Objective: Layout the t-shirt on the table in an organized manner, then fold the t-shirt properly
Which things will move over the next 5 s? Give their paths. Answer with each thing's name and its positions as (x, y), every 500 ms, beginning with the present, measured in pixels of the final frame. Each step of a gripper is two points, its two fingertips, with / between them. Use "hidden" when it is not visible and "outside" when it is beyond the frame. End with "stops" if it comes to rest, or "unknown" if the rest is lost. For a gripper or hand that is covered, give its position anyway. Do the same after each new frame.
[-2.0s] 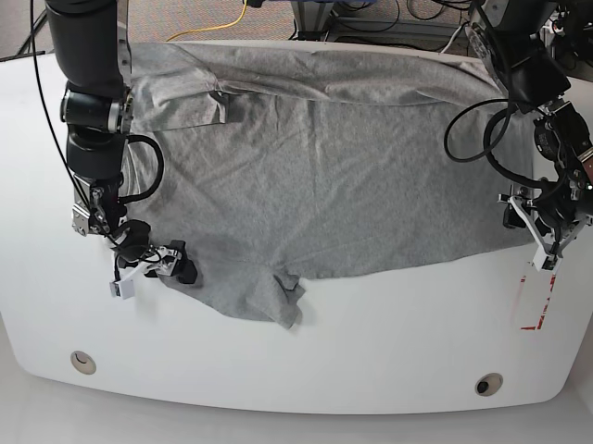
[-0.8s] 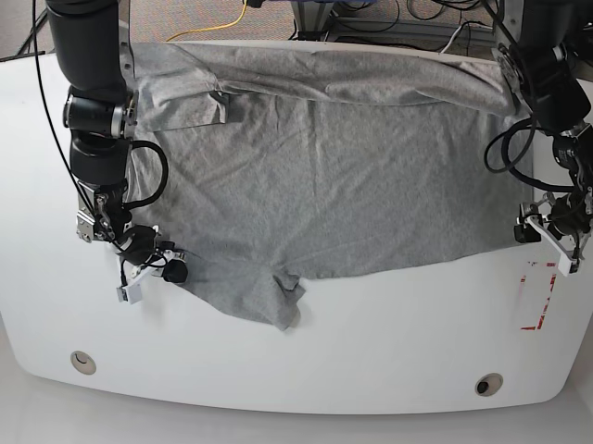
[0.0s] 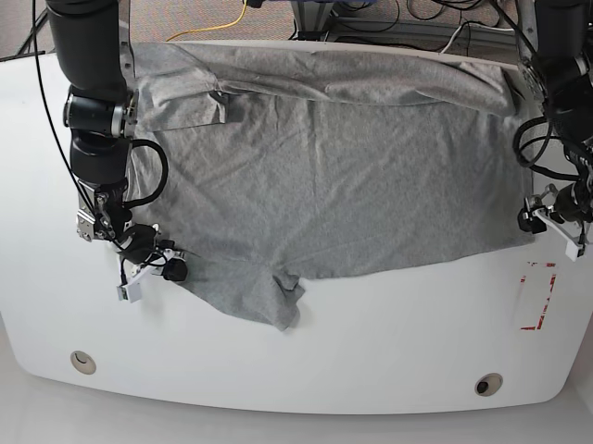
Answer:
grey t-shirt: (317, 168) (317, 168) (317, 168) (317, 168) (315, 171) (312, 171) (309, 155) (306, 142) (305, 132) (303, 126) (301, 122)
robot's left gripper: (552, 226)/(525, 232) (536, 238)/(509, 244) (518, 245)/(499, 249) (507, 246)/(507, 247) (512, 251)/(511, 251) (497, 253)/(496, 252) (502, 226)/(501, 226) (511, 205)/(510, 205) (525, 209)/(524, 208) (528, 188)/(527, 188) (526, 166)/(525, 166)
robot's right gripper: (184, 280)/(181, 280) (184, 280)/(181, 280) (183, 279)/(181, 279) (182, 279)/(181, 279) (181, 296)/(179, 296) (163, 296)/(162, 296) (145, 264)/(143, 264) (129, 238)/(128, 239) (130, 209)/(129, 210) (133, 186)/(131, 187) (134, 172)/(133, 172)

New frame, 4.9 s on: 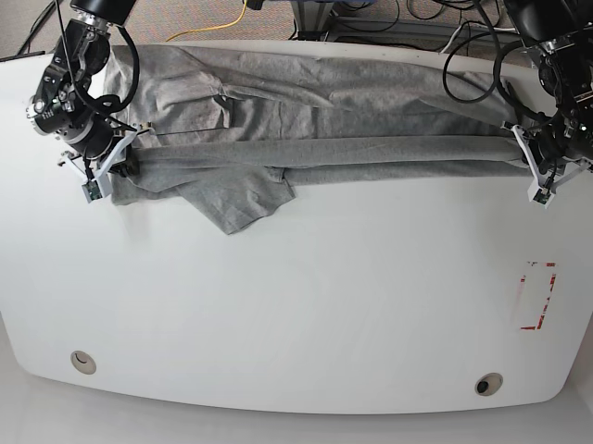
robot's left gripper: (526, 167)/(525, 167) (530, 166)/(514, 158) (546, 181)/(515, 164) (554, 209)/(522, 193) (555, 211)/(524, 194) (555, 208)/(523, 191) (554, 207)/(522, 191) (553, 207)/(521, 190) (536, 206)/(505, 187) (521, 205)/(491, 184) (477, 173)/(449, 147)
robot's right gripper: (133, 175)/(132, 176) (140, 169)/(126, 172) (145, 170)/(100, 183) (186, 203)/(144, 216) (218, 217)/(180, 226) (250, 206)/(215, 219) (237, 212)/(235, 213) (239, 187)/(237, 189) (248, 121)/(246, 123) (246, 70)/(215, 106) (224, 105)/(203, 121)

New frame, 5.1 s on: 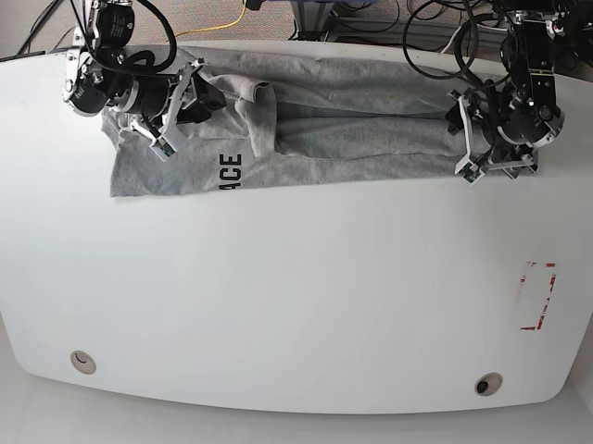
grey t-shirt: (304, 118) (304, 118) (296, 152) (285, 168) (278, 167) (275, 164) (276, 163) (277, 163) (277, 164) (282, 164) (282, 166)
robot's left gripper: (478, 162)/(450, 137) (470, 145)/(450, 127) (429, 198)/(412, 180) (407, 217)/(392, 198) (410, 217)/(396, 196) (471, 222)/(447, 202) (480, 179)/(452, 162) (472, 185)/(445, 170) (479, 179)/(454, 166) (504, 173)/(486, 163) (528, 179)/(507, 170)
robot's right gripper: (222, 106)/(208, 118) (203, 112)/(200, 114) (188, 143)/(186, 144) (162, 149)/(159, 150) (160, 149)/(157, 149) (168, 143)/(165, 144) (172, 143)/(169, 144) (174, 144)/(171, 145) (175, 144)/(172, 145) (178, 143)/(175, 144) (180, 144)/(177, 145)

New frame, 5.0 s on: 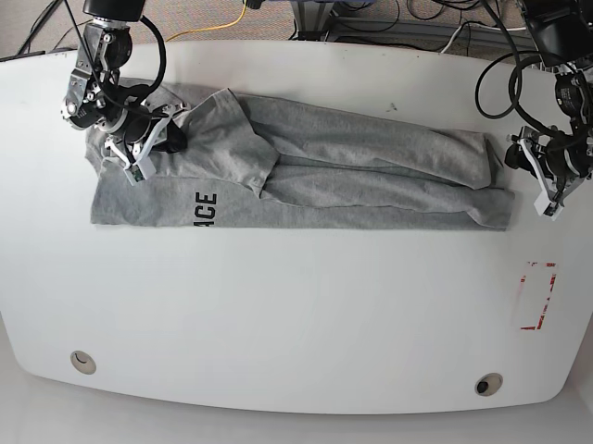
robot's left gripper: (528, 179)/(507, 170) (505, 169)/(482, 160) (494, 163)/(471, 157) (487, 160)/(479, 157) (517, 161)/(508, 158) (535, 164)/(527, 160) (529, 206)/(507, 199) (512, 187)/(489, 179) (504, 166)/(480, 159) (488, 165)/(466, 158) (480, 158)/(477, 158)

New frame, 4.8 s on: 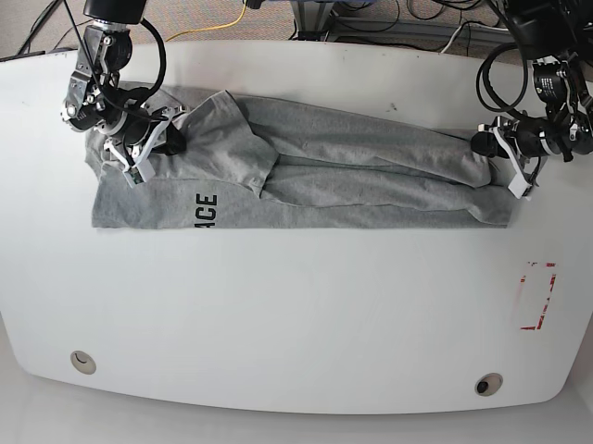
robot's left gripper: (479, 158)/(475, 157) (496, 163)/(493, 163) (516, 167)/(510, 165) (528, 171)/(522, 169) (552, 212)/(528, 206) (528, 180)/(504, 181) (501, 181)/(479, 184) (491, 193)/(469, 195) (495, 204)/(472, 206) stops

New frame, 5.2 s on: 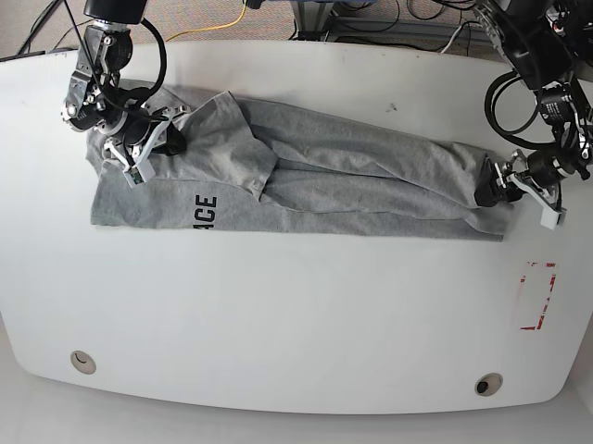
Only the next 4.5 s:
grey t-shirt: (281, 171) (281, 171) (280, 172) (279, 172) (279, 174) (280, 173) (267, 170) (247, 168) (237, 166) (234, 166)
robot's left gripper: (505, 205)/(483, 211) (506, 215)/(485, 225) (491, 213)/(475, 223) (478, 216)/(475, 218) (471, 234)/(469, 235) (430, 223)/(428, 222) (377, 212)/(375, 211) (329, 210)/(327, 209) (312, 212)/(301, 204) (272, 206)/(253, 174)

